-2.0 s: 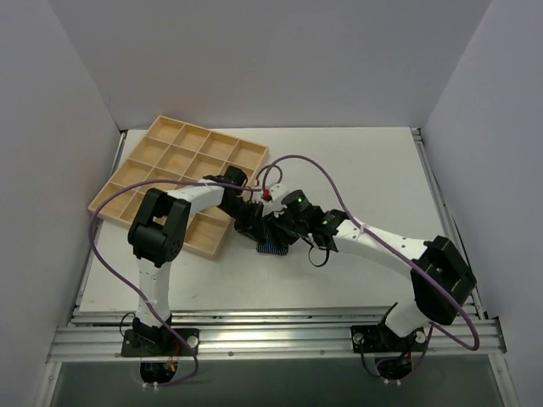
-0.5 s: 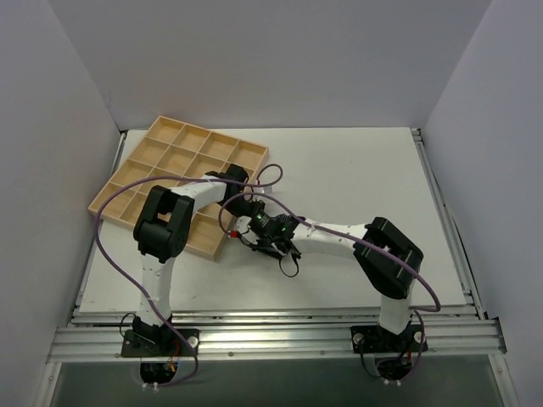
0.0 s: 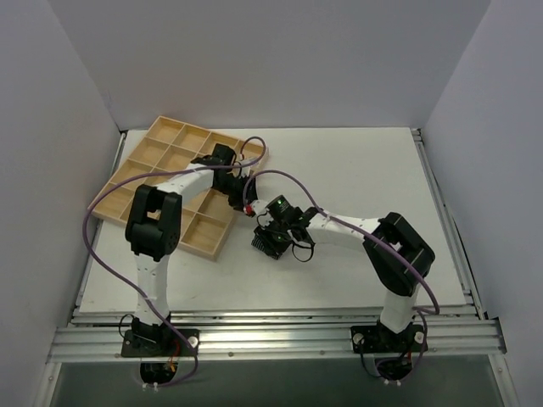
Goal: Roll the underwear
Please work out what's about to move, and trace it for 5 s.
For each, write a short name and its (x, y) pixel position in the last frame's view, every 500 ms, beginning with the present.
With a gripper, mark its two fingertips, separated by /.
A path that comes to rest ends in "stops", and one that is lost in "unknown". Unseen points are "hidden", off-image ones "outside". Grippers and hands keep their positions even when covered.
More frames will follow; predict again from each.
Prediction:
robot's left gripper: (258, 214)/(262, 213) (232, 200)/(236, 200) (245, 223)/(250, 224) (254, 234)/(259, 235) (259, 236)/(259, 236) (260, 237)/(260, 237) (261, 236)/(261, 236) (263, 237)/(263, 237) (263, 237)/(263, 237) (263, 237)/(263, 237) (250, 225)/(253, 224)
robot's right gripper: (267, 253)/(271, 248) (265, 249)/(269, 248) (265, 249)/(268, 248) (265, 249)/(268, 248) (268, 247)/(274, 245) (274, 237)/(284, 234) (266, 238)/(281, 224) (259, 252)/(270, 230) (266, 248)/(275, 226) (272, 253)/(279, 237) (270, 250)/(274, 243)

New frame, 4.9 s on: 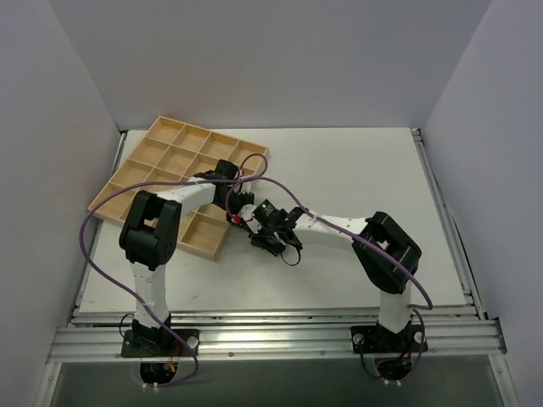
robot's left gripper: (254, 230)/(256, 230) (243, 207)/(247, 207) (253, 228)/(257, 229) (270, 225)/(273, 226) (269, 225)/(273, 226) (256, 226)/(263, 226) (261, 228)/(266, 228) (265, 226)/(269, 226) (269, 225)/(274, 225) (268, 227)/(269, 227) (275, 228)/(275, 228)
robot's right gripper: (270, 250)/(275, 243) (267, 246)/(272, 242) (264, 243)/(268, 242) (265, 242)/(268, 242) (265, 242)/(268, 242) (265, 242)/(268, 242) (265, 242)/(269, 242) (267, 239)/(274, 239) (274, 238)/(280, 237) (270, 240)/(274, 239) (269, 240)/(273, 239)

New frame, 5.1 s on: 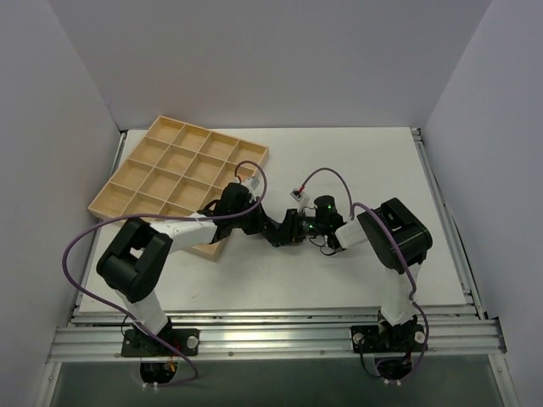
dark striped underwear: (275, 231) (277, 229) (283, 228) (286, 229) (285, 231) (283, 232) (283, 232) (284, 232) (285, 233) (287, 233) (290, 232)
robot's left gripper: (275, 228)/(275, 228) (278, 226)/(278, 226) (284, 223)/(284, 223) (274, 227)/(280, 226) (259, 233)/(264, 231) (255, 246)/(270, 232) (276, 239)/(287, 226) (281, 236)/(289, 227) stops
robot's right gripper: (269, 240)/(273, 240) (270, 238)/(277, 237) (275, 235)/(285, 235) (281, 236)/(285, 236) (280, 237)/(284, 236) (281, 240)/(284, 240) (280, 241)/(284, 240) (280, 241)/(283, 241) (279, 240)/(284, 241) (283, 242)/(294, 243) (294, 248)/(307, 250)

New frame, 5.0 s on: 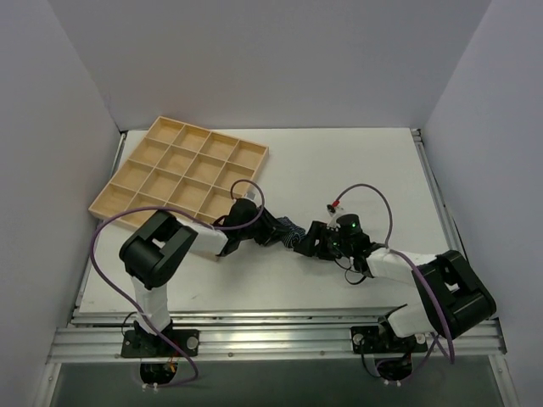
dark striped underwear: (290, 232) (287, 232) (284, 231) (282, 230) (281, 229) (278, 227) (274, 225) stops
robot's left gripper: (284, 234)/(289, 230) (285, 233)/(290, 229) (285, 234)/(290, 229) (283, 234)/(289, 230) (283, 234)/(288, 230) (279, 232)/(284, 228) (274, 229)/(279, 224) (269, 230)/(278, 221) (271, 230)/(280, 220) stops
robot's right gripper: (295, 248)/(308, 250) (296, 228)/(306, 227) (283, 241)/(298, 233) (283, 240)/(298, 230) (283, 238)/(298, 228) (280, 235)/(288, 231) (277, 229)/(285, 228) (274, 228)/(281, 227) (275, 228)/(281, 228) stops

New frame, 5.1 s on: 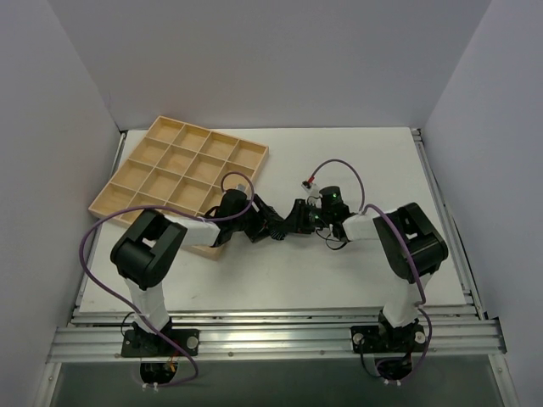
robot's left gripper: (272, 232)/(283, 221) (265, 243)/(278, 232) (279, 214)/(279, 214) (280, 217)/(280, 217) (284, 219)/(284, 219) (280, 214)/(280, 214) (277, 217)/(277, 217) (276, 219)/(276, 219) (268, 225)/(268, 225) (262, 220)/(272, 215) (266, 228)/(281, 220)

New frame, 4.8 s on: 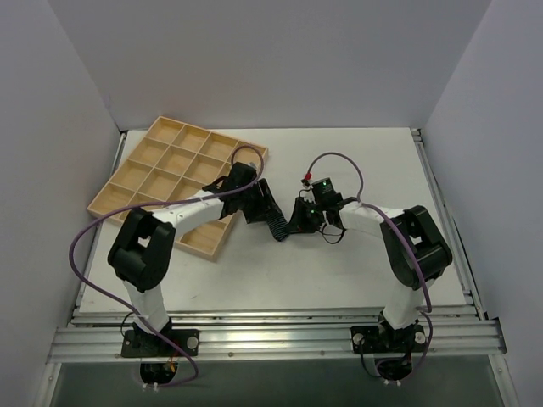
dark striped underwear: (277, 224) (274, 226) (274, 226) (277, 226) (277, 227) (277, 227) (278, 226) (279, 224) (283, 216) (288, 205) (288, 204)
robot's left gripper: (268, 218)/(281, 211) (266, 231)/(282, 221) (272, 230)/(279, 225) (275, 231)/(282, 226) (277, 231)/(284, 227) (277, 231)/(283, 226) (277, 231)/(282, 226) (278, 227)/(283, 223) (285, 218)/(289, 214) (290, 208)/(294, 204) (290, 207)/(293, 203)
robot's right gripper: (286, 231)/(291, 231) (283, 232)/(288, 233) (282, 232)/(287, 233) (283, 230)/(297, 232) (281, 229)/(292, 231) (279, 230)/(288, 232) (282, 232)/(294, 235) (294, 220)/(305, 225) (290, 210)/(300, 217) (291, 202)/(296, 210) (296, 204)/(296, 205)

